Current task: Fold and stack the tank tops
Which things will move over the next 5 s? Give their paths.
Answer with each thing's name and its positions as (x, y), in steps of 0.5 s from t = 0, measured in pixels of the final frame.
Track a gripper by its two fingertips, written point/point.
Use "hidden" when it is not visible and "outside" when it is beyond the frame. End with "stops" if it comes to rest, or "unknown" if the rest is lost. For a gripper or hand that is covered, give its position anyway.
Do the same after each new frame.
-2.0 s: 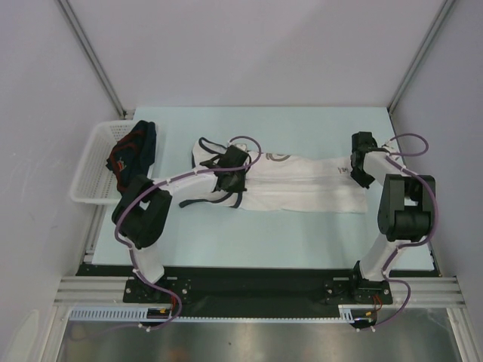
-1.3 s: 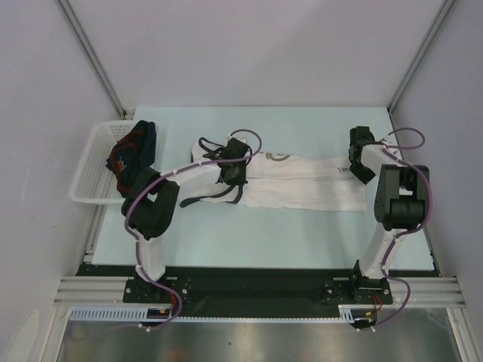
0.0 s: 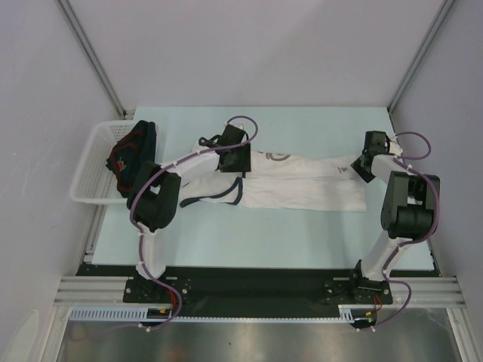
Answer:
robot's left gripper: (234, 170)/(249, 170) (240, 170)/(248, 170) (246, 172)/(246, 172) (242, 163)/(242, 163) (240, 174)/(240, 174) (236, 189)/(242, 189) (219, 176)/(240, 176) (187, 197)/(205, 192) (180, 208)/(192, 201) (190, 176)/(190, 176) (199, 143)/(199, 143)
robot's right gripper: (358, 170)/(364, 176) (360, 173)/(360, 173) (360, 173)/(360, 173) (363, 165)/(363, 165) (364, 176)/(364, 176) (360, 183)/(366, 189) (359, 176)/(367, 185) (345, 181)/(353, 188) (345, 184)/(354, 193) (355, 197)/(363, 207) (353, 211)/(357, 214)

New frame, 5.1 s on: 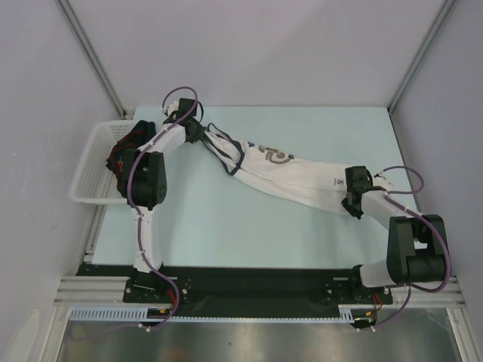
white printed tank top: (279, 172) (266, 177) (254, 198) (255, 199) (254, 198) (254, 198) (254, 196) (259, 194) stops
robot's left gripper: (200, 136)/(200, 136) (206, 133)/(206, 133) (217, 133)/(224, 128) (197, 142)/(215, 129) (204, 188)/(219, 180) (217, 180)/(230, 174) (222, 168)/(222, 168) (243, 157)/(244, 157) (216, 191)/(233, 186) (220, 230)/(236, 229) (231, 249)/(244, 250)
robot's right gripper: (351, 210)/(351, 210) (278, 239)/(278, 239) (247, 240)/(263, 239) (283, 181)/(295, 183) (269, 164)/(279, 167) (262, 159)/(270, 161) (265, 161)/(265, 161) (285, 159)/(291, 161) (284, 184)/(295, 188) (280, 234)/(291, 236) (283, 259)/(284, 259)

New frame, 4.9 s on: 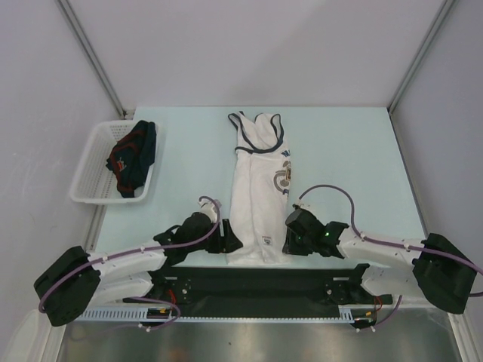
robot's left gripper: (228, 244)/(242, 245) (232, 255)/(245, 256) (214, 254)/(229, 255) (222, 256)/(235, 258) (240, 257)/(251, 259) (254, 265)/(263, 268) (241, 261)/(251, 264) (228, 257)/(239, 259) (221, 264)/(237, 266) (229, 267)/(238, 269) (233, 268)/(233, 268)
robot's right gripper: (283, 251)/(288, 251) (285, 266)/(297, 267) (274, 257)/(288, 255) (264, 263)/(272, 261) (267, 259)/(267, 259) (272, 258)/(272, 258) (260, 266)/(261, 265) (251, 278)/(262, 275) (262, 269)/(276, 266) (286, 270)/(300, 269) (290, 269)/(290, 269)

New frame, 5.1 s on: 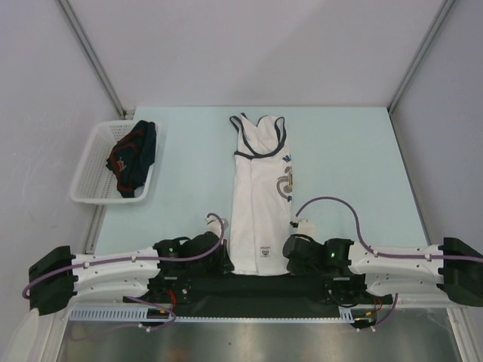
white printed tank top: (261, 198) (262, 180) (261, 167) (261, 161) stops
robot's left gripper: (233, 266)/(233, 266) (239, 223)/(239, 223) (234, 176)/(234, 176) (239, 155)/(239, 155) (238, 159)/(238, 159) (223, 171)/(240, 167) (232, 187)/(246, 185) (234, 196)/(241, 195) (223, 204)/(238, 201) (233, 204)/(239, 203) (239, 187)/(239, 187)
robot's right gripper: (289, 267)/(289, 267) (286, 220)/(286, 220) (286, 171)/(286, 171) (286, 155)/(286, 155) (288, 155)/(289, 155) (290, 167)/(302, 170) (283, 187)/(292, 189) (287, 197)/(289, 197) (283, 199)/(293, 202) (288, 203)/(291, 204) (286, 180)/(286, 180)

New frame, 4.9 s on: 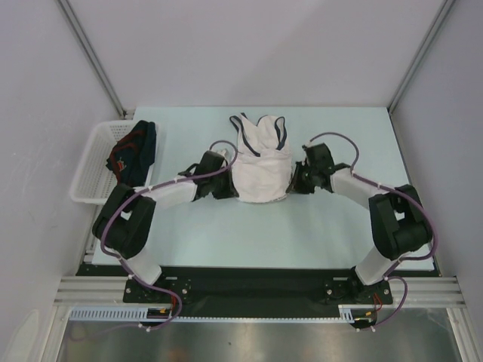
white printed tank top: (261, 159) (259, 180) (259, 199) (261, 201) (263, 184) (266, 181) (268, 171) (266, 165) stops
robot's left gripper: (238, 195)/(238, 195) (231, 227)/(231, 227) (233, 249)/(233, 249) (230, 243)/(230, 243) (231, 201)/(231, 201) (235, 174)/(235, 174) (233, 155)/(233, 155) (234, 144)/(234, 144) (217, 150)/(231, 144) (247, 141)/(254, 138) (242, 151)/(251, 145)
robot's right gripper: (288, 191)/(288, 191) (293, 218)/(293, 218) (290, 244)/(290, 244) (293, 237)/(293, 237) (299, 195)/(299, 195) (299, 168)/(299, 168) (292, 141)/(292, 141) (289, 132)/(289, 132) (281, 135)/(289, 139) (275, 159)/(275, 159) (281, 174)/(281, 174)

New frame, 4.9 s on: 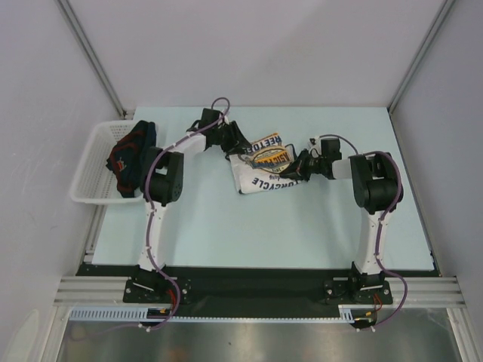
white printed tank top: (265, 165) (264, 165) (264, 166) (264, 167) (277, 170) (312, 175) (346, 181) (369, 184) (371, 185) (374, 186) (375, 187)
robot's left gripper: (245, 152)/(251, 147) (244, 149)/(254, 145) (256, 186)/(264, 183) (240, 183)/(252, 180) (206, 181)/(221, 177) (176, 177)/(194, 170) (176, 178)/(195, 170) (165, 177)/(187, 163) (127, 161)/(147, 141) (145, 162)/(146, 162) (108, 127)/(108, 127)
robot's right gripper: (281, 174)/(281, 174) (279, 145)/(280, 145) (271, 150)/(271, 150) (273, 143)/(281, 152) (288, 160)/(305, 166) (283, 165)/(292, 167) (311, 172)/(311, 172) (386, 190)/(391, 211) (417, 192)/(421, 220) (411, 182)/(419, 210) (392, 176)/(404, 201)

